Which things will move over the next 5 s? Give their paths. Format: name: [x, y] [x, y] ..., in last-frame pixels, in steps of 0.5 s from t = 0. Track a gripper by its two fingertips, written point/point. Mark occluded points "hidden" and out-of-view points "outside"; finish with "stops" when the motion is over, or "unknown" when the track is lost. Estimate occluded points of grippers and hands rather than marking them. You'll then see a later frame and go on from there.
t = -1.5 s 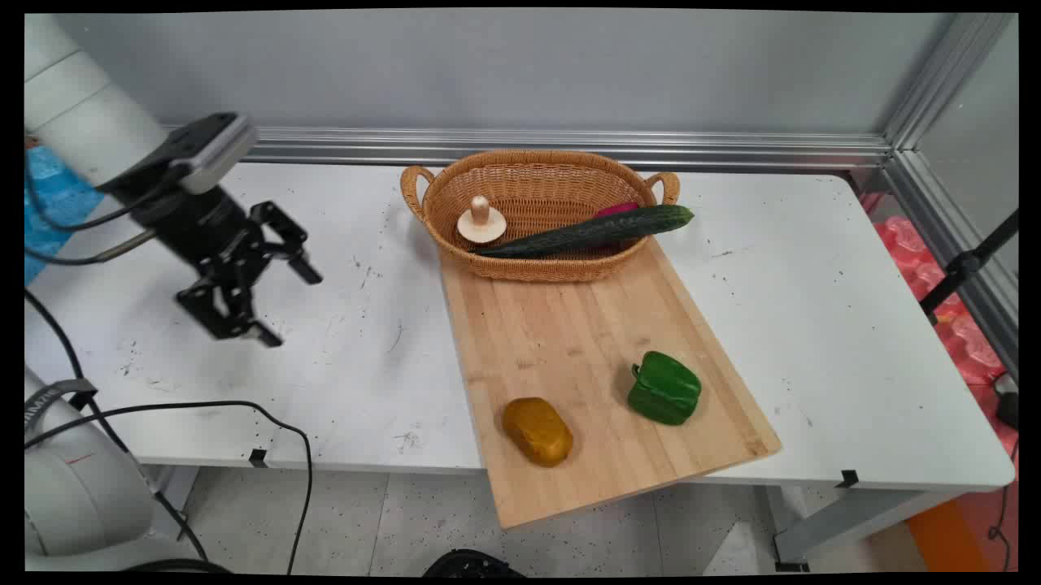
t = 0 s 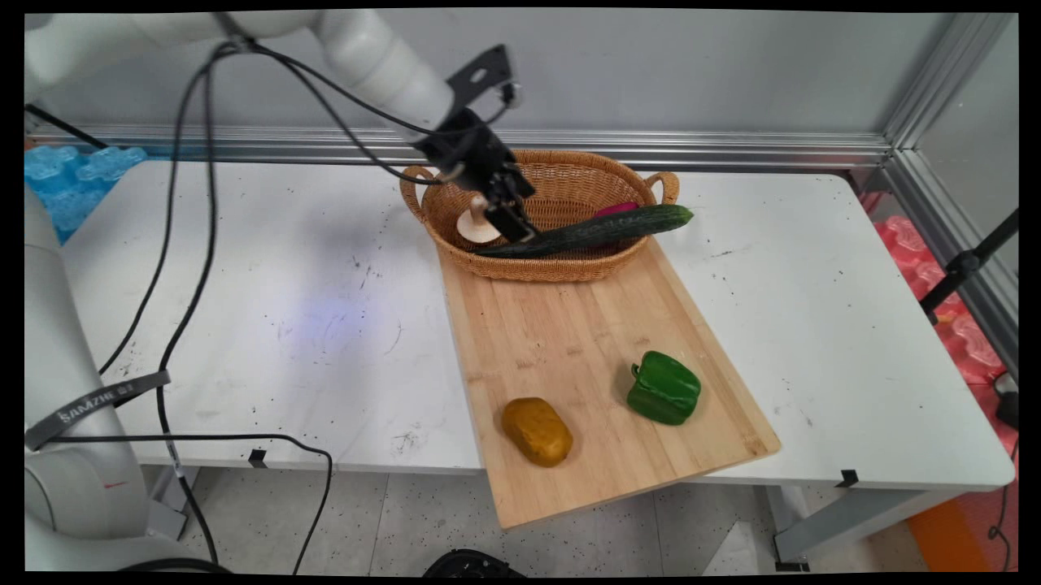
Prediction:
long green cucumber: [599, 231] [599, 231] [599, 231] [589, 226] [595, 206] [594, 182] [592, 190] [581, 238] [569, 286] [567, 315] [569, 337]
black robot gripper: [525, 239]/[530, 195] [560, 253]/[564, 210] [579, 255]/[577, 221] [585, 244]/[580, 216] [589, 224]/[584, 196] [592, 204]/[586, 174] [592, 213]/[586, 182] [582, 259]/[579, 229] [572, 306]/[571, 277] [571, 334]/[571, 304] [574, 355]/[574, 324]

